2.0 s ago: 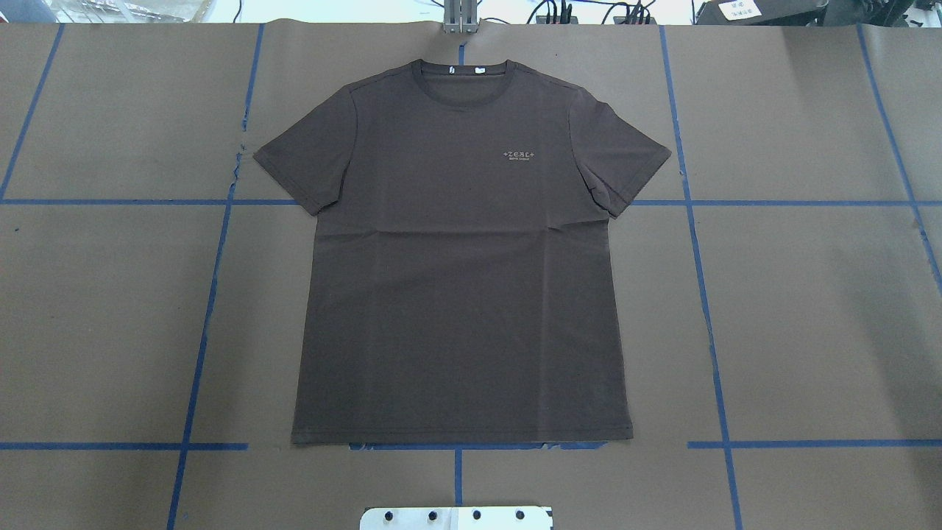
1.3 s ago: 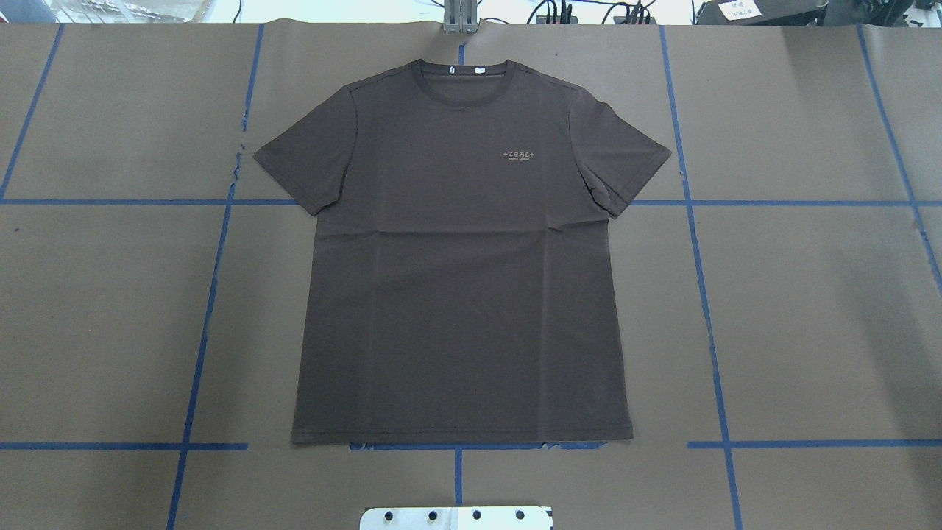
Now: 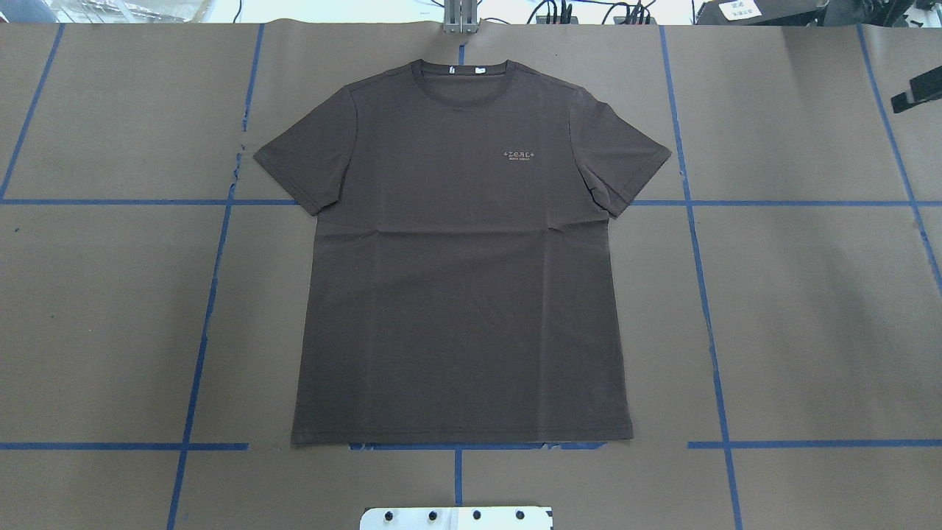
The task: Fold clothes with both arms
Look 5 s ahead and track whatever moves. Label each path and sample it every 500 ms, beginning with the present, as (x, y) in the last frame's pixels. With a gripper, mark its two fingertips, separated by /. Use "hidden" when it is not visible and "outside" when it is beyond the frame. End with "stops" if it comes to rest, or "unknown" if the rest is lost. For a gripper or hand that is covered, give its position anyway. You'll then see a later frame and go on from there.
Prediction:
robot's right gripper: (886, 106)/(941, 100) (709, 101)/(756, 105) (652, 136)/(684, 139) (648, 150)/(676, 152) (646, 152)/(674, 153) (646, 151)/(673, 152) (649, 151)/(673, 152) (658, 151)/(663, 151) (637, 135)/(638, 135) (572, 126)/(572, 126) (543, 135)/(544, 135)

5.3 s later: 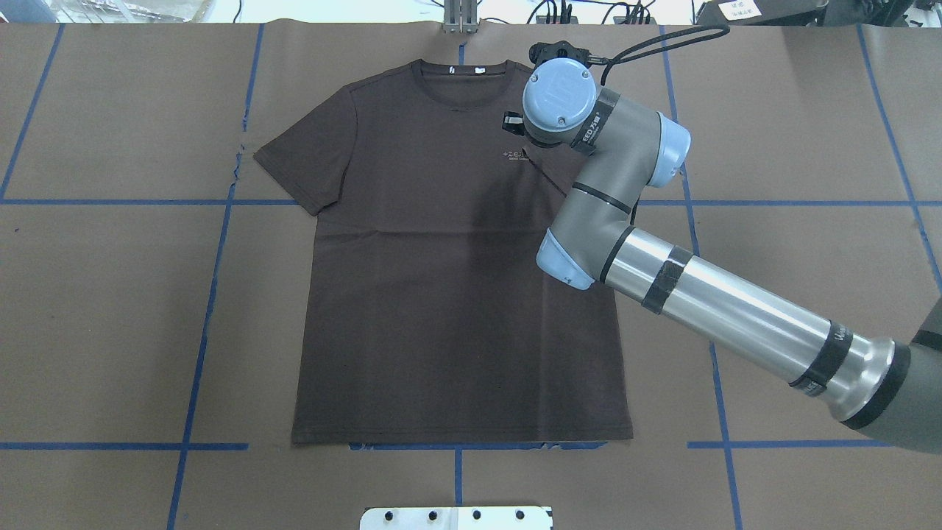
robot's left gripper: outside outside (36, 85)/(86, 102) (185, 117)/(218, 118) (234, 137)/(264, 137) (243, 144)/(271, 144) (249, 151)/(277, 151) (255, 152)/(276, 152) (267, 147)/(269, 147) (292, 135)/(293, 135) (357, 142)/(358, 142)
robot's right gripper: (536, 133)/(548, 135) (555, 86)/(602, 90) (701, 52)/(759, 48) (840, 54)/(894, 45) (862, 59)/(914, 49) stops

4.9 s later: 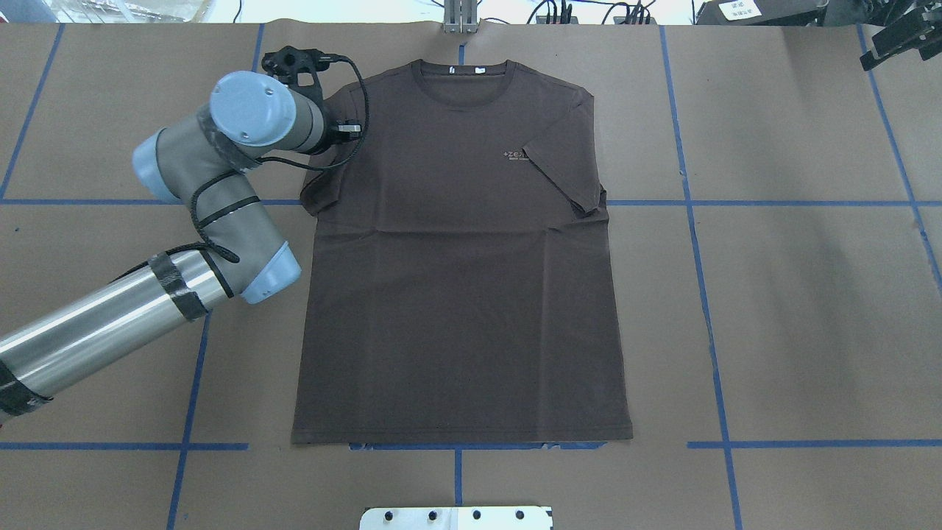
robot's left gripper: (347, 140)/(348, 140) (369, 148)/(370, 148) (355, 145)/(392, 147) (341, 179)/(393, 184) (335, 277)/(388, 280) (304, 383)/(353, 381) (299, 429)/(331, 426) (292, 433)/(323, 430) (289, 437)/(319, 434) (294, 439)/(318, 437) (298, 439)/(315, 438)
robot's right gripper: (865, 64)/(918, 55) (861, 65)/(914, 56) (826, 69)/(881, 67) (751, 144)/(810, 153) (665, 270)/(726, 289) (615, 367)/(672, 389) (608, 385)/(666, 406) stops

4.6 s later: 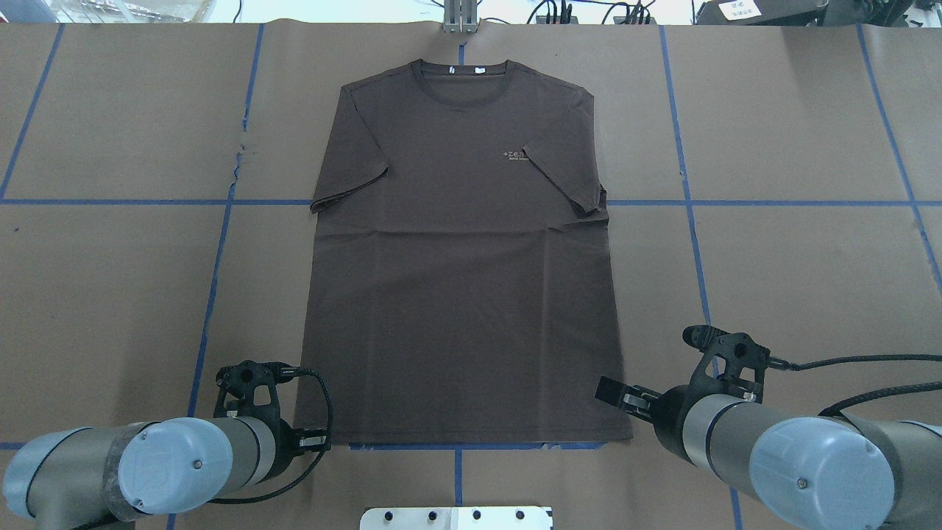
robot's left gripper: (296, 439)/(317, 437) (303, 439)/(310, 438) (303, 434)/(305, 433) (287, 432)/(318, 431) (287, 434)/(318, 433) (292, 436)/(315, 436) (305, 438)/(306, 438) (312, 434)/(313, 434) (316, 425)/(317, 425) stops
robot's right gripper: (606, 388)/(665, 410) (606, 388)/(664, 410) (606, 388)/(665, 410) (605, 388)/(664, 410) (606, 388)/(665, 410) (606, 388)/(664, 410) (605, 388)/(664, 410) (603, 392)/(658, 414) (608, 425)/(640, 438) (611, 435)/(644, 446) (613, 436)/(644, 446)

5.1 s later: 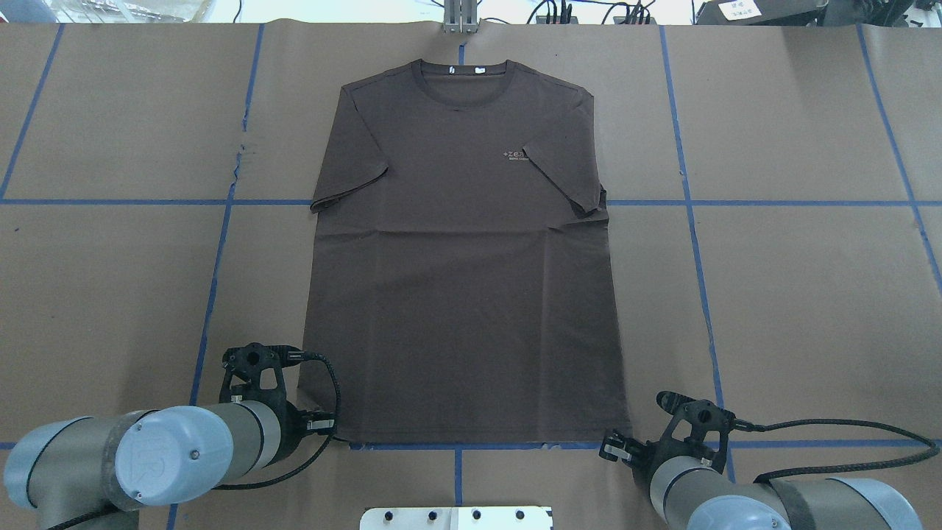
dark brown T-shirt: (462, 261) (462, 261) (462, 261) (462, 261) (462, 261) (466, 272) (465, 328) (462, 292) (459, 254) (459, 246) (460, 243)
robot's left gripper: (316, 418)/(317, 418) (316, 415)/(317, 415) (316, 413)/(317, 413) (316, 411)/(317, 411) (316, 408)/(316, 408) (292, 421)/(293, 421) (239, 443)/(240, 443) (269, 306)/(270, 306) (280, 194)/(280, 194) (305, 164)/(306, 164) (314, 160)/(315, 160)
robot's right gripper: (613, 435)/(644, 446) (616, 431)/(643, 440) (618, 428)/(640, 436) (618, 425)/(620, 426) (618, 416)/(620, 416) (640, 414)/(641, 415) (691, 424)/(692, 425) (667, 321)/(668, 322) (623, 206)/(624, 207) (609, 159)/(610, 160) (605, 156)/(606, 156)

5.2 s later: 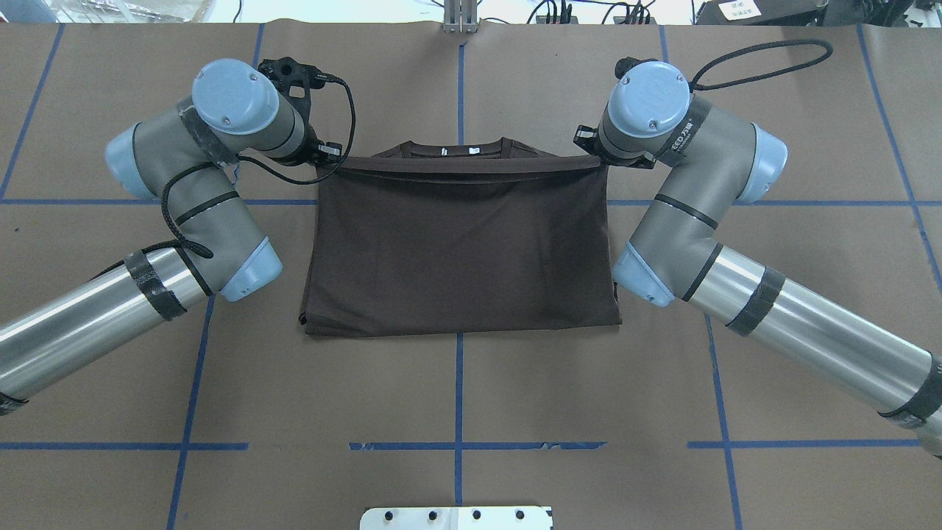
dark brown T-shirt: (461, 243) (462, 241) (462, 240) (462, 240) (462, 240) (462, 240) (460, 238) (442, 228) (424, 209) (406, 175) (403, 175)
robot's left gripper: (316, 160)/(317, 161) (302, 157)/(330, 164) (258, 213)/(308, 223) (284, 289)/(311, 288) (299, 318)/(326, 317) (309, 322)/(324, 321) (307, 314)/(309, 314) (264, 219)/(266, 220) (276, 109)/(277, 110) (280, 79)/(284, 80) (260, 86)/(295, 95)
robot's right gripper: (605, 158)/(607, 158) (589, 151)/(623, 159) (586, 138)/(638, 148) (589, 136)/(641, 147) (592, 137)/(644, 148) (593, 138)/(645, 148) (593, 138)/(645, 148) (591, 136)/(644, 147) (590, 135)/(643, 146) (585, 135)/(638, 146) (545, 138)/(596, 154)

